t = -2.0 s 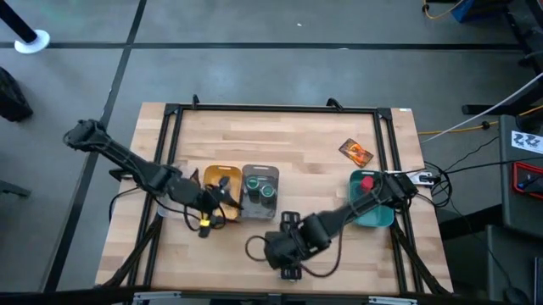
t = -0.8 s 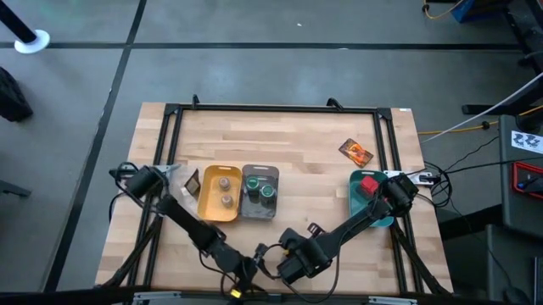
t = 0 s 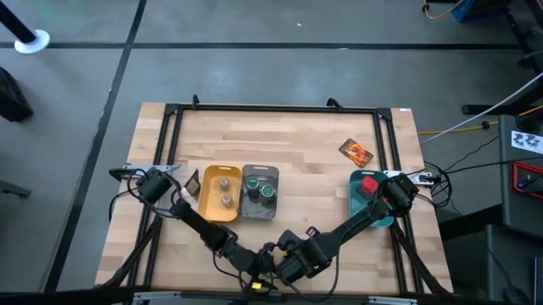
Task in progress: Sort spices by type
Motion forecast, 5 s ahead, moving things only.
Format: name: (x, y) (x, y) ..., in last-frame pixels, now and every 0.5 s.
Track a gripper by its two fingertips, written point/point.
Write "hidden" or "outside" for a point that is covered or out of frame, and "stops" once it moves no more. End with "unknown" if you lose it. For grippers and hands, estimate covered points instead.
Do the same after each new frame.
red spice canister: hidden hidden hidden hidden hidden (293, 261) (291, 259) (289, 258) (286, 259) (284, 260) (280, 260)
robot's left gripper: (282, 278)/(277, 289) (279, 282)/(275, 293) (279, 287)/(274, 297) (278, 281)/(274, 292) (283, 266)/(281, 276) (286, 258)/(284, 268) (285, 261)/(283, 272) (283, 260)/(282, 270) (281, 259)/(280, 270) (279, 260)/(278, 270) (277, 262)/(276, 273)
robot's right gripper: (294, 254)/(294, 253) (294, 254)/(295, 254) (294, 254)/(295, 254) (294, 257)/(294, 257) (296, 259)/(296, 259) (315, 251)/(316, 251) (316, 258)/(316, 257) (304, 254)/(304, 254) (299, 254)/(300, 254) (294, 260)/(294, 259) (292, 260)/(292, 259)

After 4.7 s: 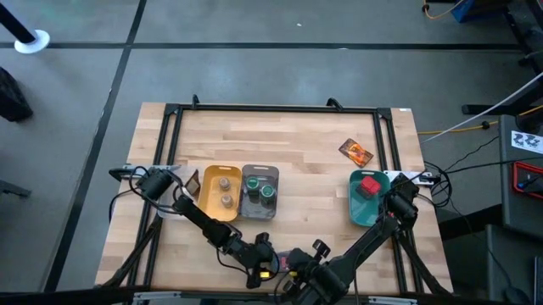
red spice canister: (283, 260) (278, 261) (274, 261) (271, 261) (268, 261) (267, 263) (265, 265) (263, 268) (263, 268) (264, 267) (266, 263)
robot's left gripper: (279, 260)/(278, 270) (275, 263)/(274, 274) (270, 260)/(268, 271) (266, 260)/(264, 270) (264, 262)/(263, 272) (263, 262)/(261, 272) (263, 262)/(260, 272) (265, 259)/(261, 270) (264, 260)/(262, 267) (263, 263)/(261, 266) (262, 264)/(261, 267)
robot's right gripper: (293, 260)/(294, 259) (291, 260)/(292, 259) (285, 261)/(285, 260) (278, 258)/(278, 258) (273, 259)/(273, 258) (269, 257)/(270, 256) (266, 255)/(266, 254) (263, 258)/(263, 257) (263, 257)/(264, 256) stops

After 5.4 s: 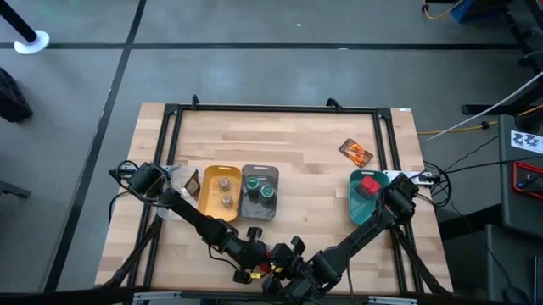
robot's left gripper: (261, 265)/(260, 268) (255, 263)/(254, 266) (249, 263)/(247, 266) (238, 254)/(236, 257) (203, 224)/(202, 228) (193, 213)/(192, 216) (186, 199)/(184, 203) (189, 197)/(187, 200) (190, 195)/(188, 198) (190, 195)/(188, 198) (187, 185)/(186, 189)
robot's right gripper: (265, 254)/(265, 254) (265, 252)/(266, 251) (262, 251)/(263, 251) (260, 260)/(260, 260) (261, 270)/(261, 270) (261, 276)/(262, 275) (254, 272)/(265, 269) (270, 259)/(282, 258) (271, 251)/(284, 252) (266, 253)/(278, 253) (264, 254)/(276, 254)

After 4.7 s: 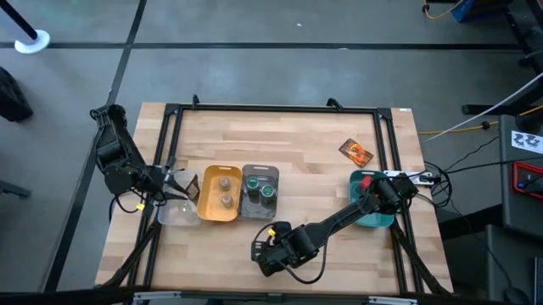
robot's left gripper: (190, 195)/(188, 198) (183, 176)/(181, 180) (193, 188)/(192, 192) (208, 170)/(208, 174) stops
robot's right gripper: (264, 253)/(276, 254) (264, 254)/(276, 254) (264, 253)/(276, 254) (264, 254)/(276, 254) (264, 255)/(276, 255) (257, 257)/(268, 258) (253, 259)/(264, 260) (253, 261)/(265, 261) (256, 261)/(267, 261) (254, 261)/(271, 262) (251, 259)/(273, 261)

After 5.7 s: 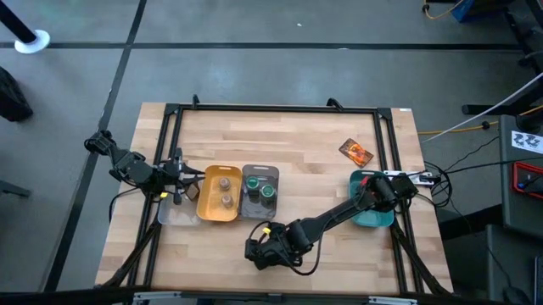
red spice canister: hidden (263, 258) (262, 258) (260, 258) (260, 258) (260, 258) (263, 259) (266, 261) (269, 262) (274, 259) (276, 258)
robot's right gripper: (253, 257)/(275, 261) (251, 256)/(272, 261) (245, 255)/(266, 260) (245, 255)/(266, 260) (250, 252)/(271, 257) (251, 253)/(272, 256) (255, 252)/(276, 255) (259, 253)/(271, 255) (262, 254)/(274, 256) (268, 249)/(281, 252) (270, 247)/(284, 251)

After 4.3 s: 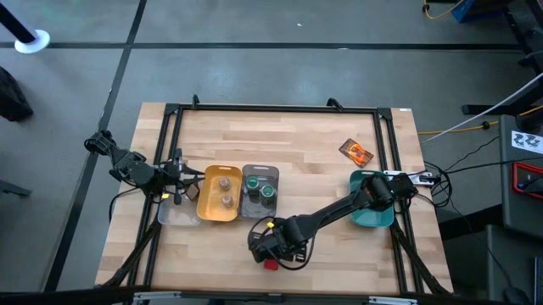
red spice canister: (271, 261) (277, 258) (275, 259) (259, 264) (251, 267) stops
robot's right gripper: (265, 252)/(278, 255) (270, 247)/(284, 251) (271, 247)/(283, 251) (269, 243)/(281, 247) (249, 249)/(264, 255) (242, 251)/(261, 256) (242, 251)/(261, 257) (242, 261)/(259, 266) stops

